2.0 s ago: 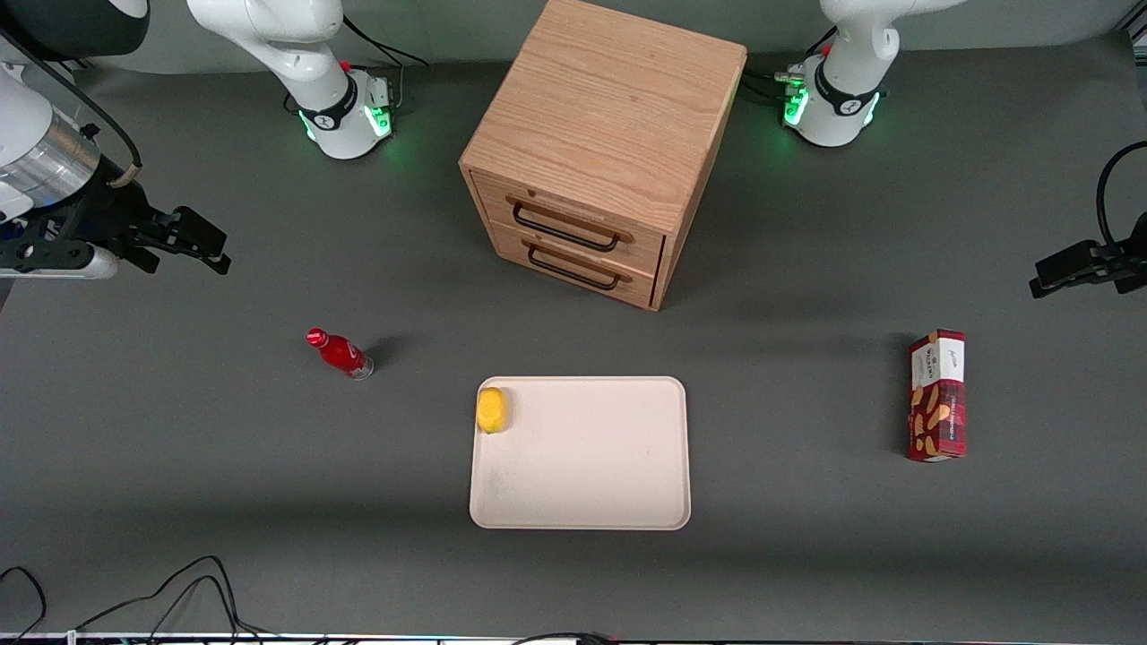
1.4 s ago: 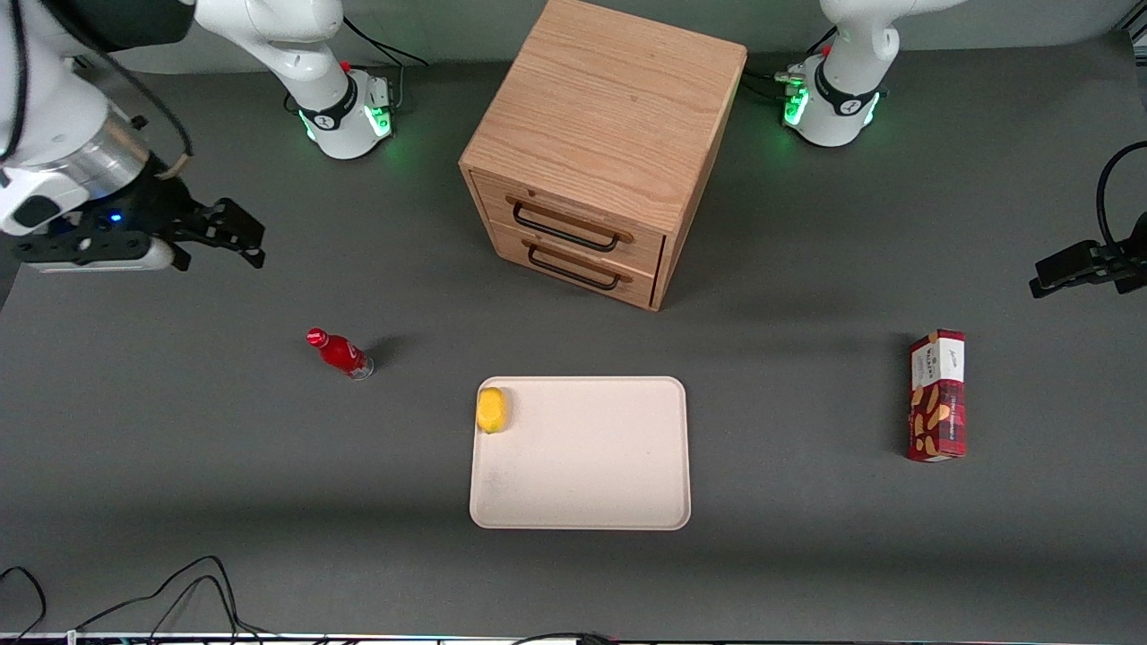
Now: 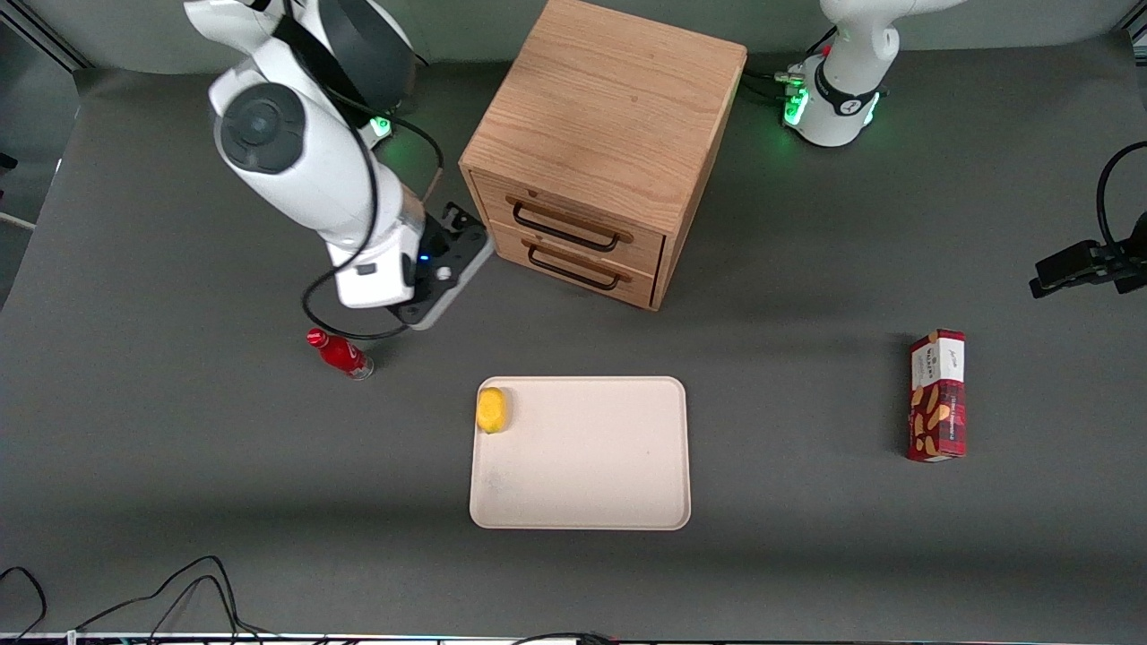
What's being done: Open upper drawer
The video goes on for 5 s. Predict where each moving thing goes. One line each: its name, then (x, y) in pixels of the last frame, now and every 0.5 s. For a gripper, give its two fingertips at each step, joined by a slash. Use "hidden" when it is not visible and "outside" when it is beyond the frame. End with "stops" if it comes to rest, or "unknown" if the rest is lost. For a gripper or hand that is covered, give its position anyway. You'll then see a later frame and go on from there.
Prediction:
upper wooden drawer with black handle: (600, 149) (600, 149) (600, 149) (600, 149) (600, 149) (600, 149) (600, 149) (596, 157) (592, 167) (587, 179) (581, 193)
left gripper: (475, 228)/(452, 208) (548, 213)/(521, 198) (571, 213)/(542, 199) (573, 217)/(545, 204) (574, 222)/(547, 210) (575, 226)/(548, 215) (570, 228)/(556, 221) (566, 236)/(553, 230) (560, 245)/(547, 240) (552, 257)/(539, 252) (542, 271)/(529, 265)

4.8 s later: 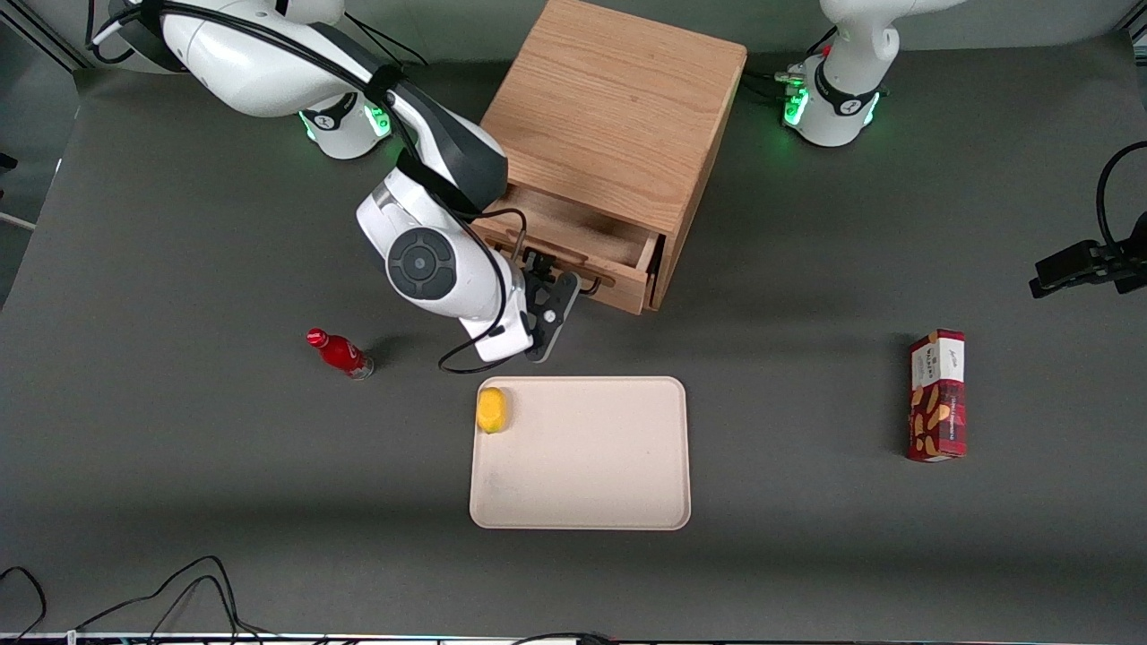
upper wooden drawer with black handle: (584, 185) (575, 205) (569, 219) (563, 233) (557, 249) (550, 265) (543, 280) (537, 292) stops
left gripper: (547, 263)/(534, 258) (534, 282)/(521, 277) (525, 297)/(512, 291) (516, 311)/(503, 306) (504, 328)/(492, 323) (494, 343)/(481, 338) (483, 358)/(470, 353) (474, 371)/(462, 365) (470, 375)/(458, 370) (467, 376)/(453, 369) (455, 366)/(435, 354)

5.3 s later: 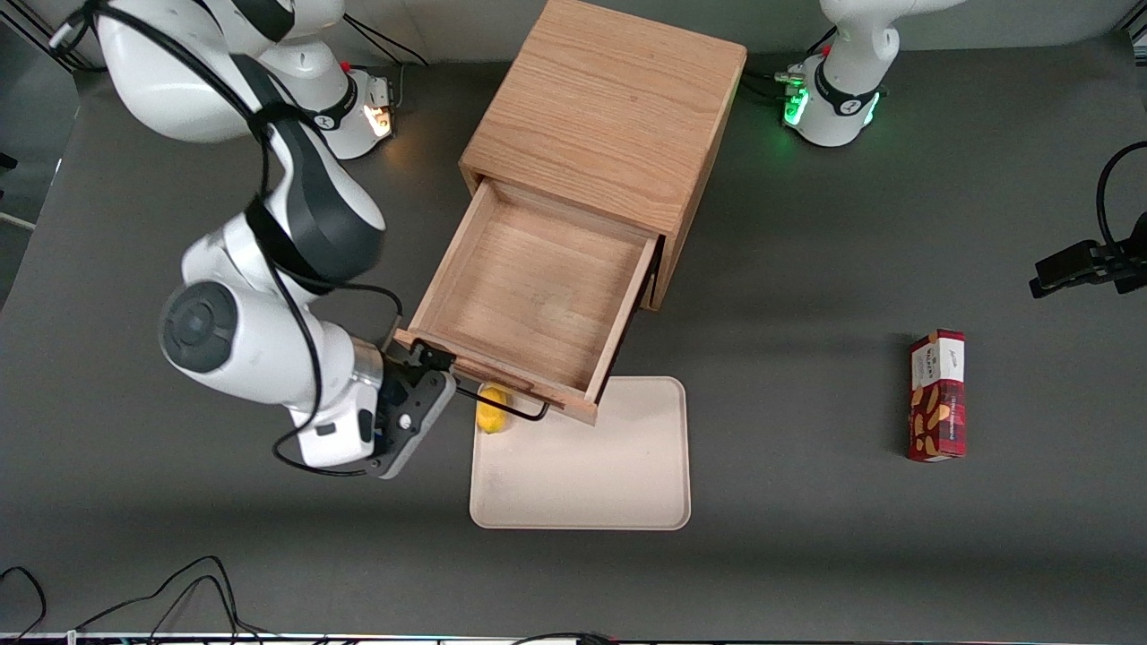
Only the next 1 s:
left gripper: (448, 358)/(423, 344) (370, 325)/(357, 294) (260, 255)/(252, 221)

